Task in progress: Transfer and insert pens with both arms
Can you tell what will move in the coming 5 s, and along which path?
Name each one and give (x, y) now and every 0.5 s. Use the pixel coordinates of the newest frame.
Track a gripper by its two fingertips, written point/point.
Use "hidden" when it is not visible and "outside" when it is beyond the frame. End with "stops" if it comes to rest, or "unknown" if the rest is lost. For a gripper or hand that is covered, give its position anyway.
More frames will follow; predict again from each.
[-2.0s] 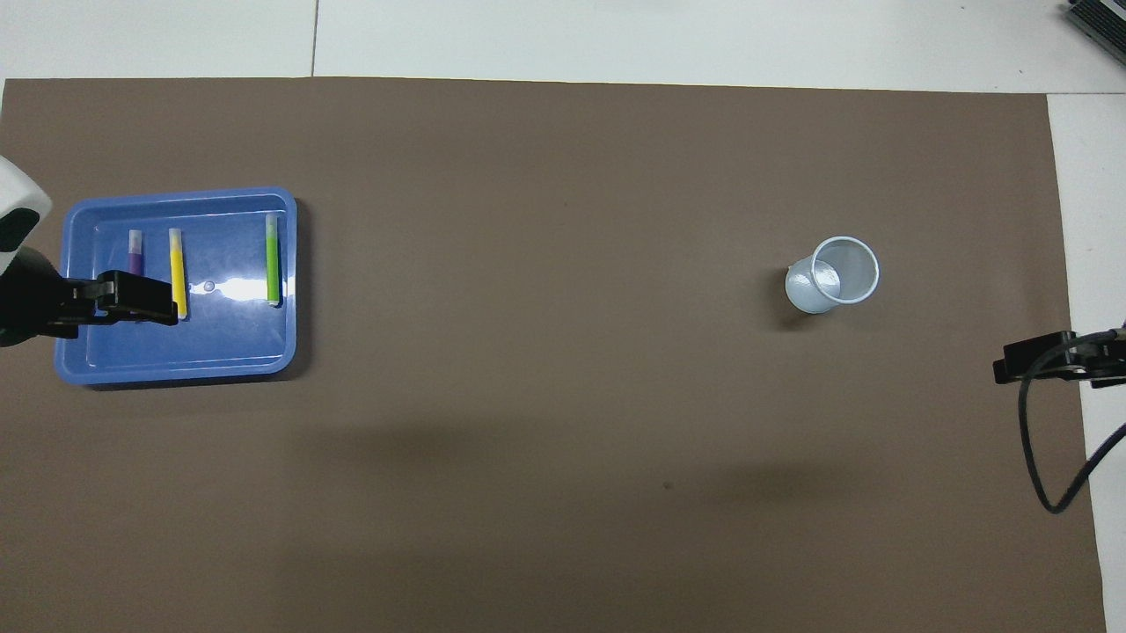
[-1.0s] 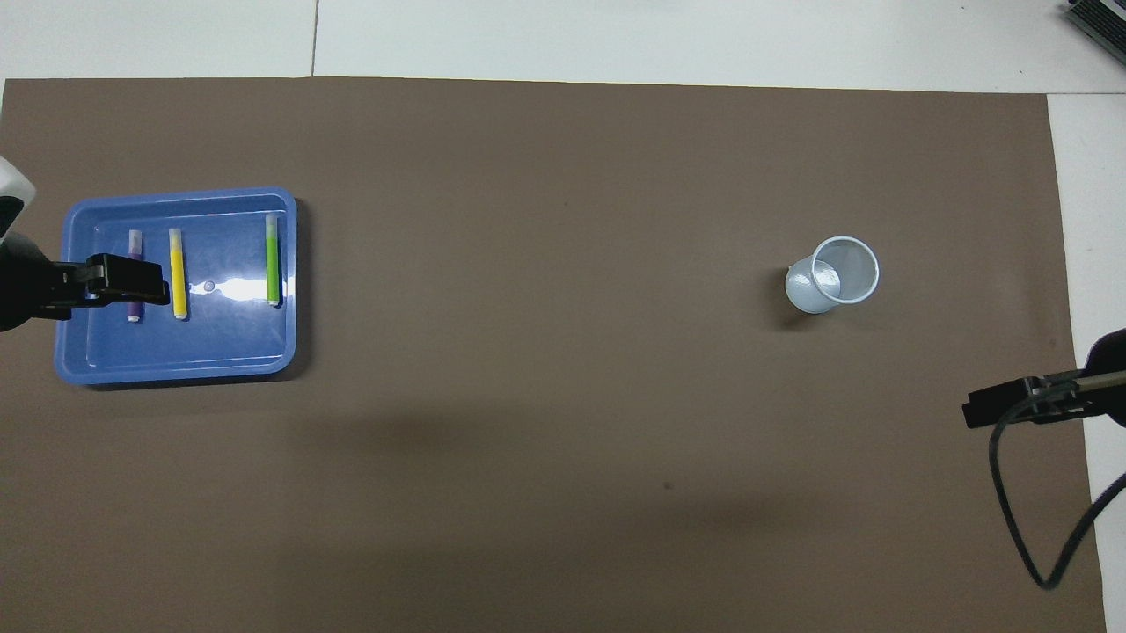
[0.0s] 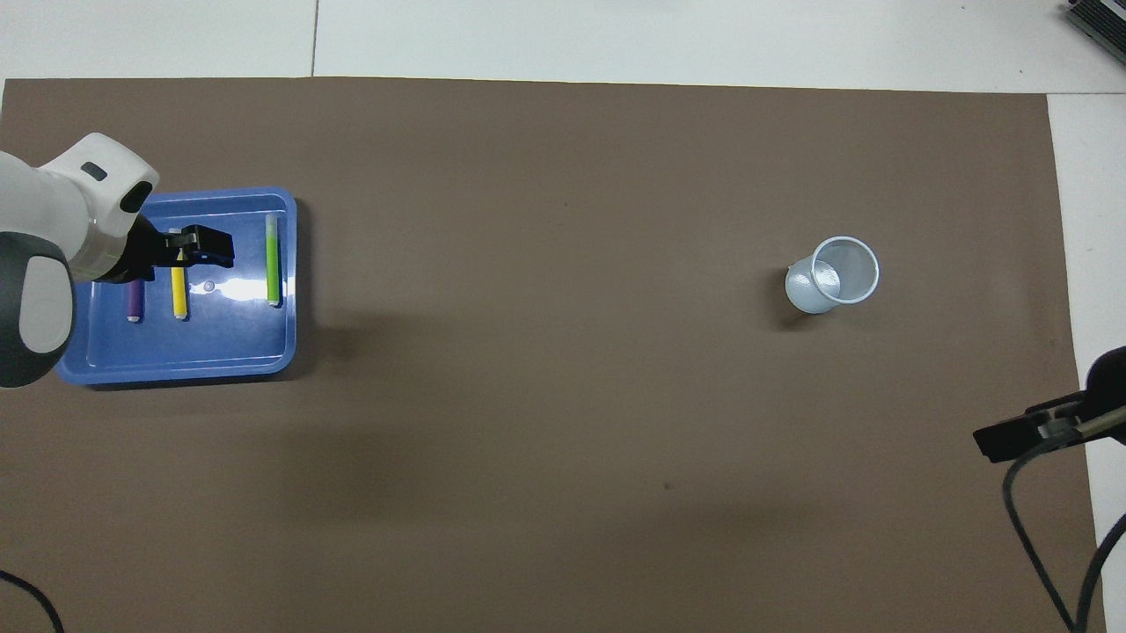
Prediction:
green pen: (273, 260) (273, 260) (273, 260) (273, 260) (274, 260) (269, 260) (261, 263) (238, 257) (240, 290) (353, 327) (440, 354)
robot's left gripper: (226, 257)/(153, 270) (264, 265)/(199, 276) (275, 268)/(213, 279) (282, 277)/(223, 287) (286, 281)/(246, 288) (278, 283)/(267, 285) (273, 286)/(262, 288) (244, 282)/(232, 285) (266, 323)/(254, 329) (388, 344)/(377, 353) (464, 365)/(453, 379)
robot's right gripper: (1078, 412)/(986, 443) (1064, 402)/(972, 428) (1046, 376)/(955, 398) (1036, 352)/(945, 366) (1031, 354)/(940, 365) (1029, 354)/(939, 365) (1029, 354)/(938, 365) (1029, 356)/(938, 367) (995, 371)/(909, 382) (904, 364)/(832, 358) (839, 365)/(772, 360)

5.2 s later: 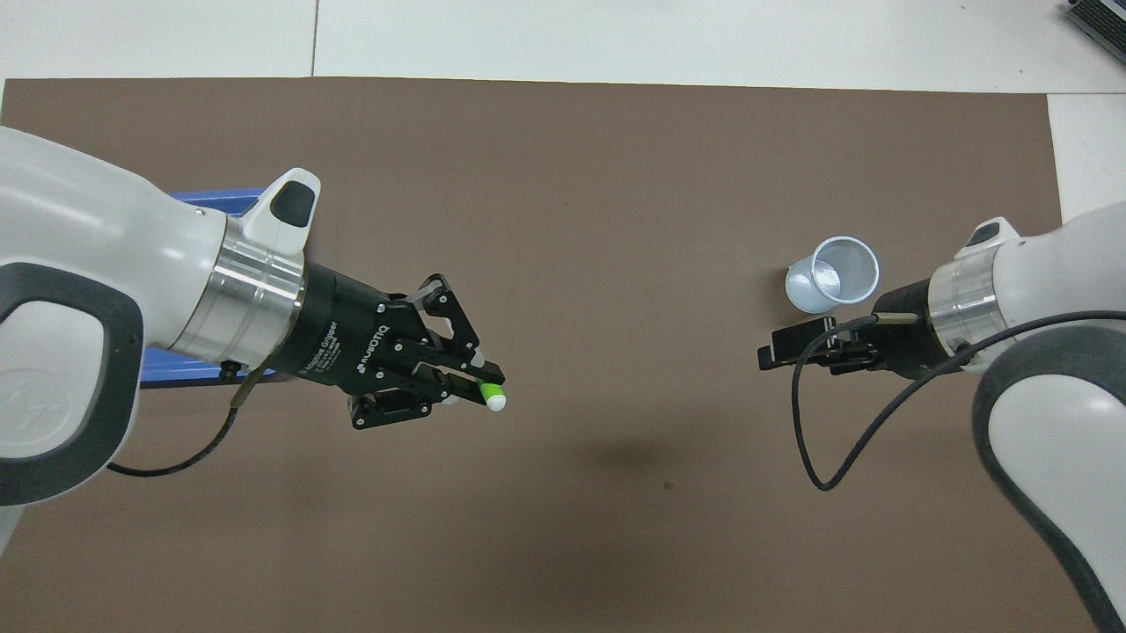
green pen: (466, 362) (547, 359) (672, 398) (735, 442) (774, 494) (771, 490) (760, 455) stops
robot's left gripper: (495, 375)/(485, 389) (621, 367)/(613, 383) (706, 413)/(696, 429) (810, 507)/(797, 519) (808, 525)/(793, 533) (804, 522)/(789, 529) (794, 481)/(780, 490) stops
robot's right gripper: (828, 365)/(763, 359) (813, 376)/(748, 374) (862, 374)/(803, 380) (868, 376)/(814, 380) (895, 381)/(847, 377) (846, 388)/(797, 380) (795, 410)/(737, 397) (798, 405)/(742, 394) (767, 418)/(720, 412) (768, 445)/(727, 439) (764, 451)/(731, 448)

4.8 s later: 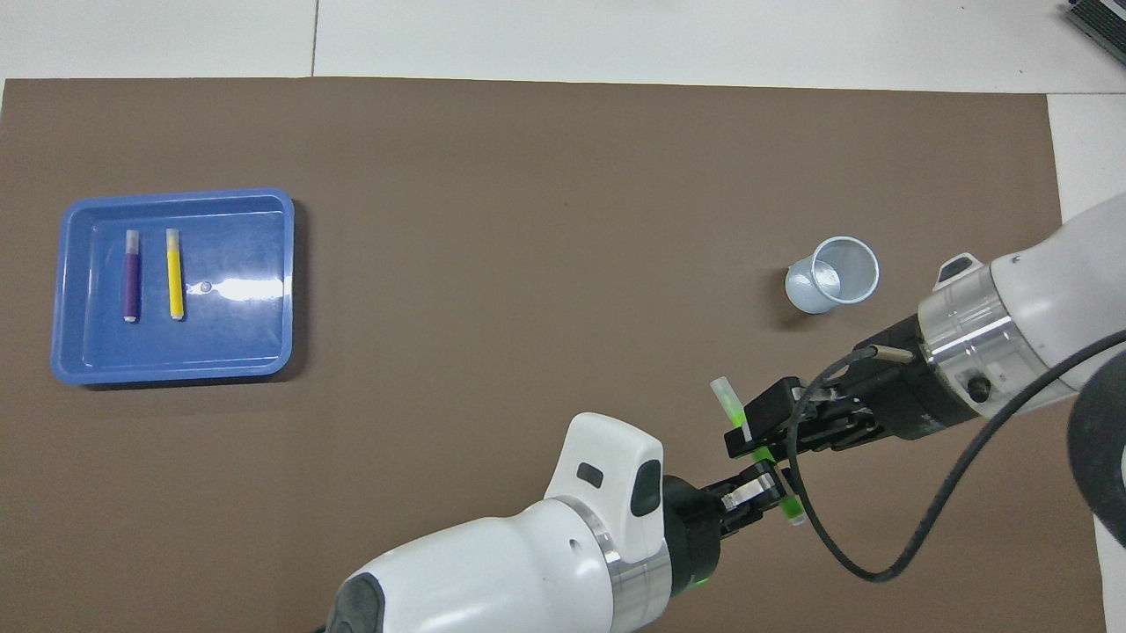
green pen: (758, 452) (758, 452) (759, 451) (762, 449) (766, 446) (797, 431) (859, 397) (899, 378) (916, 353) (901, 333) (890, 305)
robot's left gripper: (793, 479)/(780, 487) (793, 479)/(780, 487) (793, 479)/(779, 487) (794, 478)/(779, 487) (832, 491)/(759, 528) (780, 514)/(701, 557) (613, 411)/(549, 466) (457, 319)/(408, 387) (347, 280)/(303, 351) (256, 274)/(198, 333) (231, 277)/(159, 313)
robot's right gripper: (767, 450)/(730, 446) (759, 453)/(733, 450) (756, 452)/(741, 450) (756, 451)/(742, 450) (761, 448)/(748, 447) (819, 421)/(808, 418) (855, 396)/(845, 391) (889, 384)/(881, 376) (908, 358)/(902, 349) (889, 335)/(883, 326) (882, 308)/(876, 298)

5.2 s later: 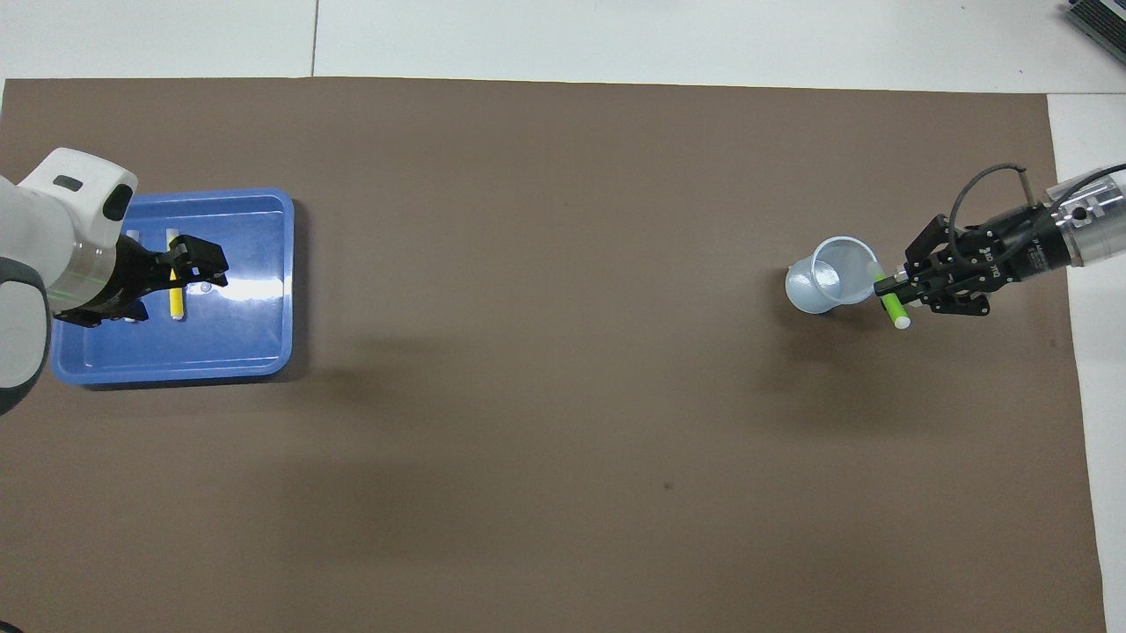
green pen: (887, 295) (872, 281) (866, 284) (857, 294) (856, 291) (836, 283) (826, 280) stops
robot's left gripper: (213, 279)/(139, 308) (183, 284)/(108, 300) (205, 290)/(135, 298) (202, 291)/(137, 297) (206, 296)/(146, 299) (204, 300)/(144, 302) (198, 278)/(139, 280) (205, 266)/(148, 268) (203, 265)/(157, 266) (188, 263)/(170, 263) (183, 264)/(171, 265)
robot's right gripper: (877, 300)/(871, 290) (862, 287)/(857, 277) (852, 296)/(847, 285) (847, 300)/(842, 290) (847, 299)/(843, 289) (855, 309)/(841, 277) (874, 310)/(848, 273) (909, 313)/(866, 292) (956, 313)/(900, 309) (998, 314)/(924, 318) (1008, 383)/(930, 389)

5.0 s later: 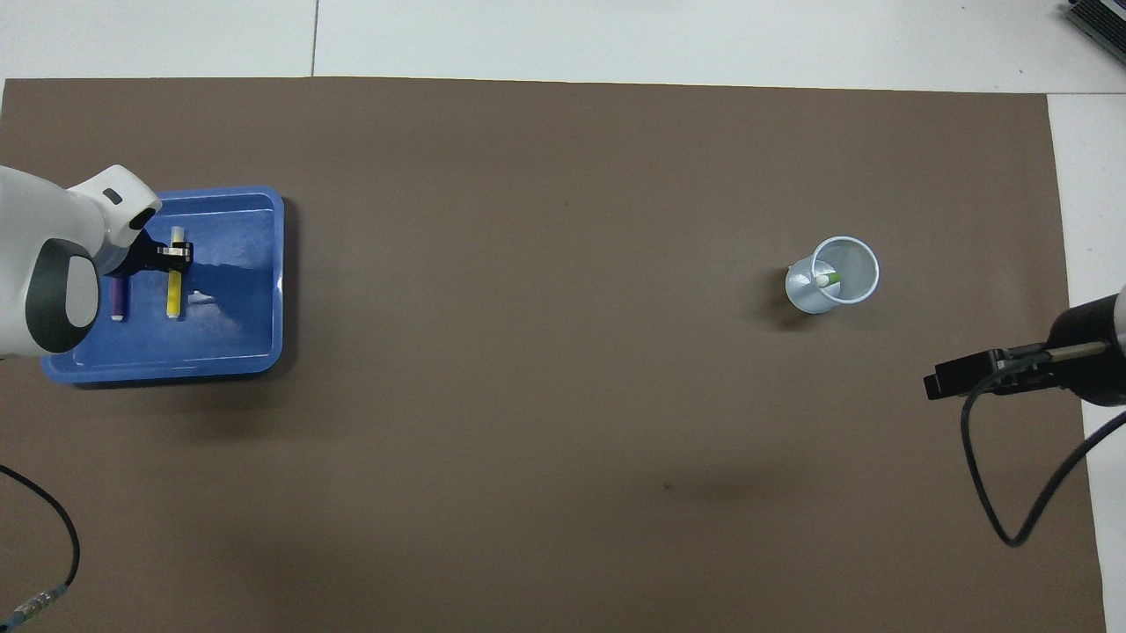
yellow pen: (176, 273) (172, 267) (162, 266) (158, 276) (201, 295) (217, 300) (374, 319) (560, 342) (609, 345) (606, 321) (636, 311)
robot's left gripper: (183, 265)/(171, 265) (179, 258)/(166, 259) (165, 257)/(152, 258) (166, 268)/(152, 269) (207, 288)/(195, 291) (316, 298)/(305, 306) (433, 319)/(422, 329) (568, 328)/(560, 340) (606, 328)/(599, 341) (610, 286)/(605, 301) (626, 296)/(622, 311)
robot's right gripper: (1008, 384)/(930, 390) (1007, 362)/(926, 370) (998, 357)/(918, 364) (938, 358)/(874, 358) (886, 349)/(829, 343) (879, 355)/(822, 350) (854, 346)/(804, 327) (756, 336)/(699, 312) (742, 343)/(684, 320) (737, 366)/(684, 343) (728, 355)/(677, 332)

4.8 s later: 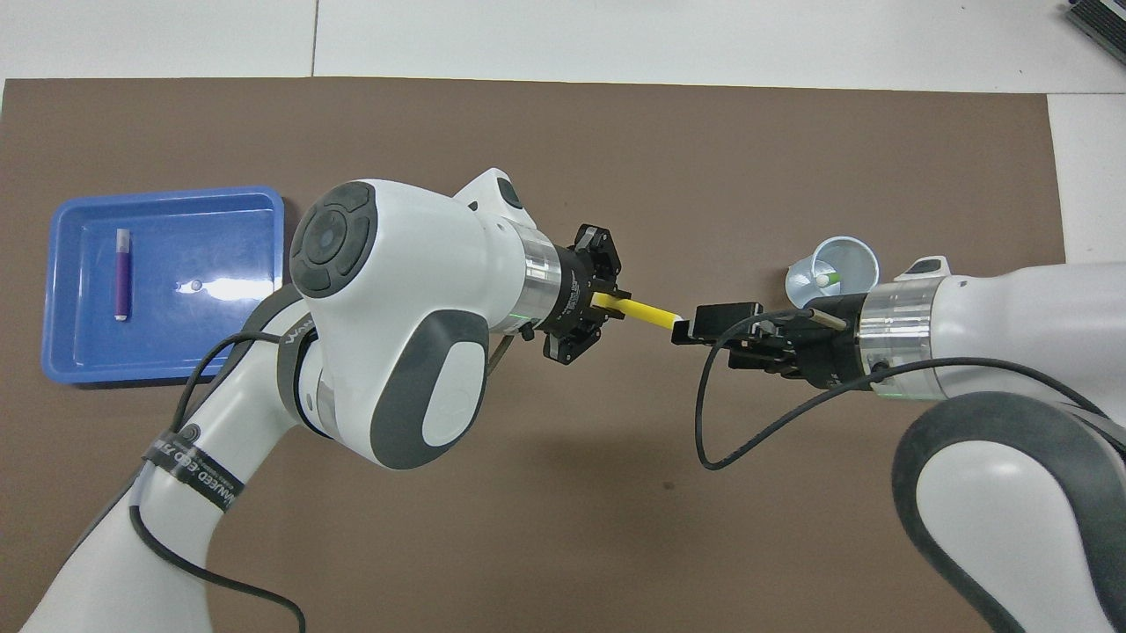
yellow pen: (633, 309) (641, 314) (643, 316) (646, 318) (656, 327) (656, 326) (659, 317) (663, 312) (701, 305) (817, 293) (882, 284)
robot's left gripper: (622, 293)/(618, 308) (630, 298)/(625, 313) (634, 301)/(630, 315) (635, 301)/(631, 316) (647, 311)/(643, 326) (647, 311)/(642, 325) (650, 303)/(645, 318) (653, 301)/(647, 319) (662, 273)/(637, 350) (539, 209)/(526, 291) (438, 175)/(429, 257)
robot's right gripper: (728, 357)/(676, 334) (716, 349)/(674, 331) (706, 345)/(668, 329) (699, 343)/(667, 330) (700, 336)/(669, 323) (694, 335)/(672, 325) (685, 331)/(673, 326) (687, 330)/(675, 325) (723, 318)/(711, 314) (842, 302)/(827, 301) (922, 287)/(906, 291)

